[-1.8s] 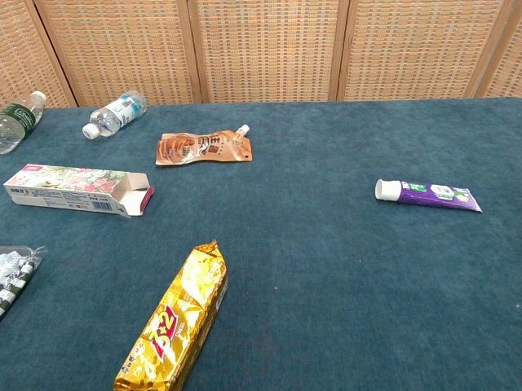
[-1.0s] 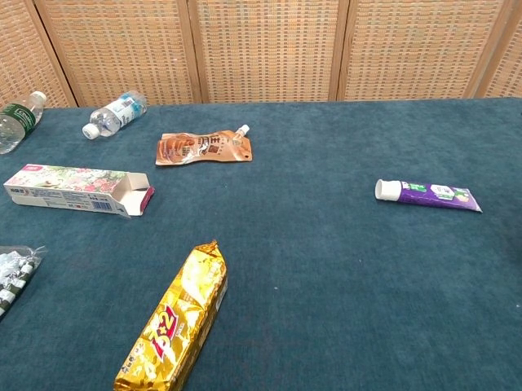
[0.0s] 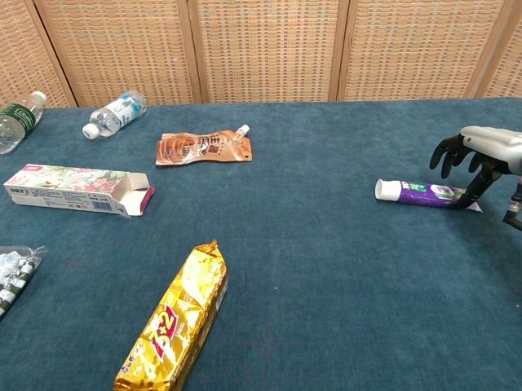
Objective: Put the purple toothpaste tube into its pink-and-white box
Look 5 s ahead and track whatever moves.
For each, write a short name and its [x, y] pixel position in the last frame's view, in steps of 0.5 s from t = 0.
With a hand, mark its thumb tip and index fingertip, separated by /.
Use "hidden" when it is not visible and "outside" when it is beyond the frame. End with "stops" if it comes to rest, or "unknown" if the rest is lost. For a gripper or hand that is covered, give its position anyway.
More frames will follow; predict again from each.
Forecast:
purple toothpaste tube: [427, 195] [427, 195] [428, 194] [425, 182] [458, 168] [484, 162] [492, 165] [495, 166] [498, 164] [493, 161] [482, 142]
pink-and-white floral toothpaste box: [77, 189] [77, 189] [77, 189] [77, 189] [77, 189] [77, 189] [77, 189] [77, 189] [76, 189] [117, 152] [216, 137]
left robot hand: outside outside outside [0, 151]/[11, 81] [7, 173]/[69, 103] [33, 206]/[91, 145] [53, 214]/[104, 156] [73, 205]/[107, 171] [75, 200]/[101, 171] [113, 164]/[141, 133] [209, 148]/[242, 116]
right robot hand: [449, 206]/[431, 168] [436, 209]/[423, 177] [431, 204]/[429, 182] [428, 193]/[426, 169] [462, 180]/[458, 153] [489, 175]/[485, 147] [496, 178]/[493, 150] [499, 179]/[495, 152] [503, 178]/[499, 150] [499, 175]/[494, 146] [489, 156]/[484, 126]

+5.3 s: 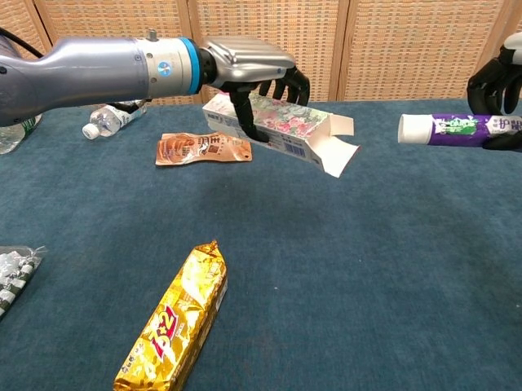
purple toothpaste tube: [476, 131] [468, 124] [458, 120] [460, 123] [463, 125] [471, 129] [476, 134] [468, 131] [463, 130] [455, 128] [453, 122]
pink-and-white floral toothpaste box: [276, 129] [301, 122] [322, 123] [338, 120] [340, 115] [336, 112] [340, 118] [342, 122] [350, 123] [358, 125] [362, 127]
left robot hand: [268, 139]/[303, 106] [296, 134]/[328, 99] [317, 137]/[349, 101] [332, 134]/[365, 98] [334, 130]/[367, 94] [332, 128]/[365, 91] [337, 132]/[369, 96] [340, 136]/[369, 100] [349, 136]/[378, 99] [358, 139]/[386, 101] [365, 141]/[389, 102]
right robot hand: [483, 145]/[477, 115] [474, 137]/[469, 108] [460, 134]/[457, 103] [462, 137]/[458, 106] [467, 141]/[463, 108] [477, 144]/[473, 113] [483, 147]/[476, 120] [475, 144]/[467, 116] [472, 142]/[464, 115] [464, 141]/[455, 115] [460, 135]/[451, 109]

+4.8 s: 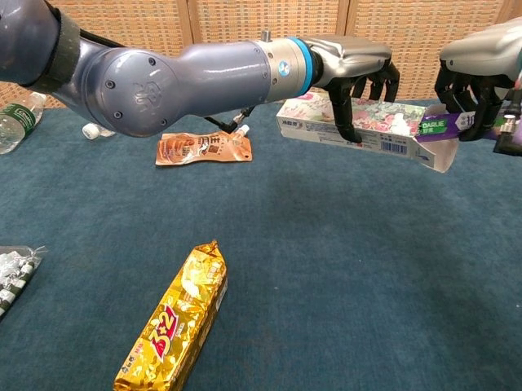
purple toothpaste tube: [452, 125] [455, 117] [460, 112] [462, 89] [466, 71] [468, 62] hidden hidden hidden hidden hidden
pink-and-white floral toothpaste box: [360, 126] [365, 128] [376, 135] [392, 131] [406, 126] [415, 111] [415, 88] [370, 79] [253, 101] [153, 150] [133, 176]
left robot hand: [360, 141]/[389, 103] [372, 140]/[389, 101] [383, 147]/[393, 107] [399, 139]/[400, 102] [413, 132]/[407, 97] [423, 116]/[411, 83] [423, 92]/[408, 59] [374, 87]/[370, 48] [255, 111]/[266, 71] [154, 161]/[174, 126] [133, 188]/[157, 155]
right robot hand: [460, 137]/[451, 112] [461, 131]/[450, 105] [471, 122]/[458, 100] [476, 97]/[462, 75] [494, 75]/[476, 52] [510, 63]/[488, 40] outside outside outside outside outside

